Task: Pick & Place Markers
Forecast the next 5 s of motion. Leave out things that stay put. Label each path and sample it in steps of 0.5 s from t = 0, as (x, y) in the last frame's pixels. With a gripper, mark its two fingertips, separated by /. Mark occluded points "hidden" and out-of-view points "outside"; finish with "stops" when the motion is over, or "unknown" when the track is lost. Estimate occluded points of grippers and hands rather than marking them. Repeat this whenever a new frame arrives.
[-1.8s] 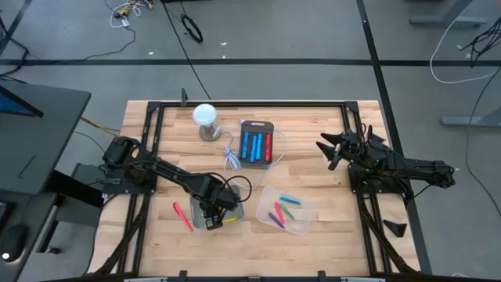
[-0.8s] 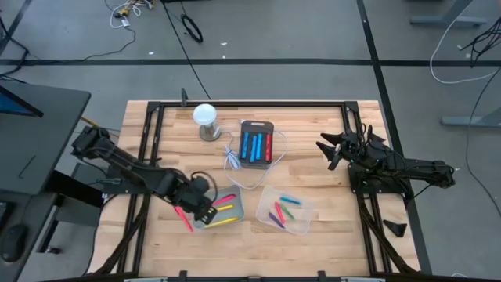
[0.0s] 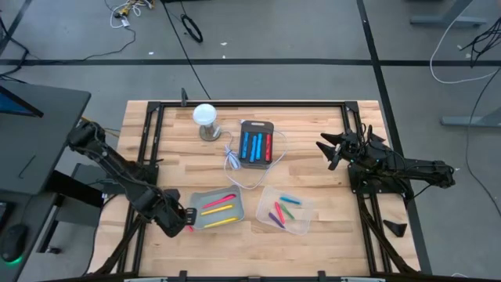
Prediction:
pink-red marker: (183, 217) (183, 217) (183, 217) (183, 217) (181, 218) (178, 219) (176, 218) (174, 218) (176, 216) (192, 210) (213, 207)
robot's left gripper: (175, 223)/(183, 223) (180, 224)/(188, 223) (178, 220)/(186, 218) (178, 220)/(186, 219) (178, 221)/(182, 220) (177, 220)/(179, 220) (171, 220)/(173, 220) (168, 217)/(169, 218) (173, 215)/(173, 216) (191, 210)/(191, 212) (213, 205)/(213, 207)

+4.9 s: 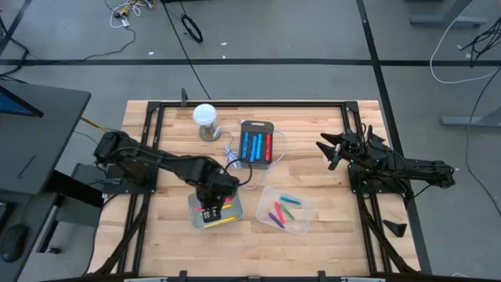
pink-red marker: (212, 206) (218, 211) stops
robot's left gripper: (211, 206)/(211, 207) (220, 209)/(220, 211) (217, 215)/(217, 216) (216, 213)/(217, 218) (222, 195)/(224, 206) (212, 174)/(215, 184) (201, 163)/(201, 174) (194, 155)/(195, 165) (192, 152)/(193, 162) (194, 157)/(194, 167) (195, 160)/(195, 170)

